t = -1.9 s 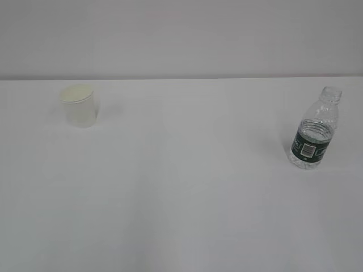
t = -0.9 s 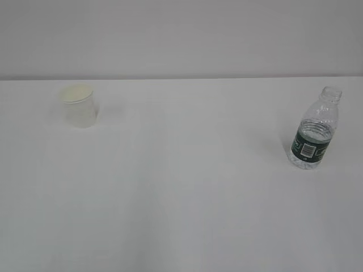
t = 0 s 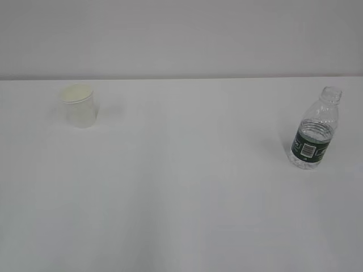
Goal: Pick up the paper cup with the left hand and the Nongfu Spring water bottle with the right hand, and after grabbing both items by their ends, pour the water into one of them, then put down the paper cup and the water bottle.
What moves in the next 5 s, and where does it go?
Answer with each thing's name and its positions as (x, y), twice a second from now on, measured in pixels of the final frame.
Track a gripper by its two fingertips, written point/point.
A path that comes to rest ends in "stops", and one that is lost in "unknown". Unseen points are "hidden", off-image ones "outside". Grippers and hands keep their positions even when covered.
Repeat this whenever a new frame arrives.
robot's left gripper: outside outside outside outside outside outside outside/(3, 77) outside/(17, 81) (1, 89)/(30, 88) (33, 98)/(60, 102) (49, 121)/(77, 127)
robot's right gripper: outside outside outside outside outside outside outside outside (354, 102)/outside (327, 129)/(355, 126) (322, 159)/(350, 155)

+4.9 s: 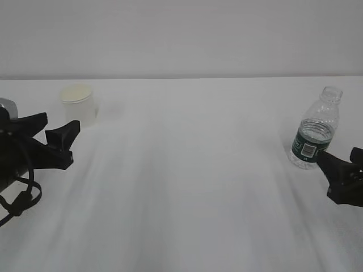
robot's left gripper: (49, 119)/(76, 125) (50, 122)/(78, 128) (50, 122)/(78, 128) (51, 122)/(78, 128) (51, 121)/(79, 127) (52, 123)/(79, 129) (53, 127)/(80, 134) stops
robot's right gripper: (320, 159)/(348, 155) (315, 156)/(353, 153) (299, 158)/(333, 156) (289, 153)/(321, 153) (286, 147)/(316, 148) (285, 141)/(315, 141) (285, 138)/(315, 138) (286, 138)/(315, 137) (288, 138)/(313, 137) (290, 137)/(310, 136) (286, 141)/(306, 137)

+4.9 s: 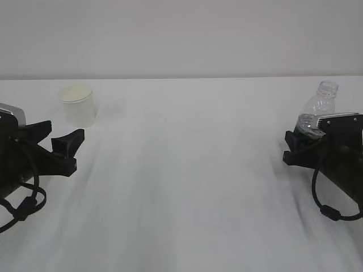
robot's left gripper: (53, 127)/(80, 134) (53, 127)/(80, 133) (53, 127)/(80, 133) (43, 123)/(71, 127) (50, 122)/(83, 125) (60, 120)/(91, 123) (54, 115)/(84, 116) (67, 115)/(95, 117) (72, 111)/(100, 113) (67, 106)/(94, 107) (70, 101)/(96, 103)

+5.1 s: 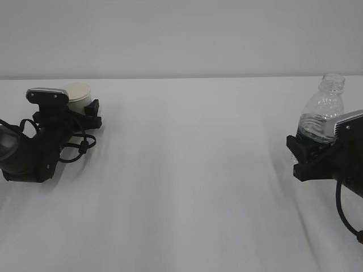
white paper cup: (78, 104) (78, 103) (75, 104) (79, 111) (106, 127) (151, 147) (169, 153) (184, 157) (200, 161) (215, 164) (230, 171)
clear water bottle with green label: (318, 125) (318, 125) (318, 125) (317, 125) (317, 125) (317, 127) (330, 116) (343, 106) (343, 112) (343, 119) (342, 124)
robot's left gripper: (70, 101)/(96, 102) (72, 101)/(94, 102) (72, 103)/(91, 104) (71, 104)/(91, 108) (116, 127)/(131, 136) (162, 144)/(175, 157) (177, 138)/(189, 152) (195, 154)/(207, 168) (228, 163)/(239, 182) (230, 167)/(240, 186) (236, 160)/(246, 180)
robot's right gripper: (290, 141)/(310, 135) (290, 141)/(310, 135) (290, 141)/(310, 135) (290, 141)/(310, 135) (289, 142)/(309, 135) (286, 145)/(305, 138) (299, 133)/(320, 126) (313, 122)/(336, 115) (314, 132)/(337, 124) (315, 141)/(337, 133) (316, 146)/(338, 136)

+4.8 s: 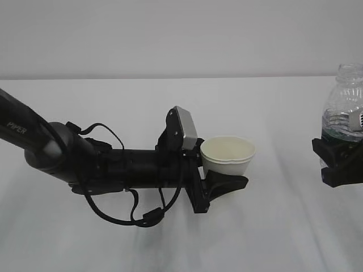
white paper cup: (226, 167) (237, 178) (245, 179) (248, 179) (256, 180) (257, 177) (258, 175) (260, 175) (260, 179) (264, 184) (268, 188)
clear water bottle with green label: (343, 124) (342, 125) (343, 124) (345, 125) (344, 128) (343, 129) (342, 130) (341, 131) (340, 133) (338, 134) (337, 136)
robot's left gripper: (234, 160)/(244, 180) (247, 171)/(257, 193) (253, 172)/(262, 194) (256, 171)/(266, 193) (265, 174)/(274, 197) (264, 173)/(274, 196) (267, 168)/(277, 191) (268, 174)/(278, 196) (271, 173)/(281, 196) (275, 177)/(285, 201) (283, 183)/(292, 208)
robot's right gripper: (316, 145)/(338, 136) (316, 146)/(337, 134) (323, 143)/(343, 128) (326, 143)/(346, 126) (330, 144)/(348, 124) (335, 144)/(351, 123) (336, 145)/(349, 122) (337, 141)/(349, 118) (335, 141)/(346, 118) stops

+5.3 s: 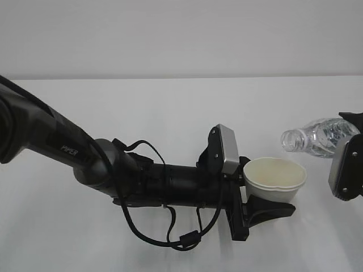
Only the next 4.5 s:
robot's right gripper: (338, 142)/(343, 117) (338, 142)/(343, 117) (339, 141)/(342, 117) (339, 137)/(342, 113) (339, 134)/(342, 110) stops

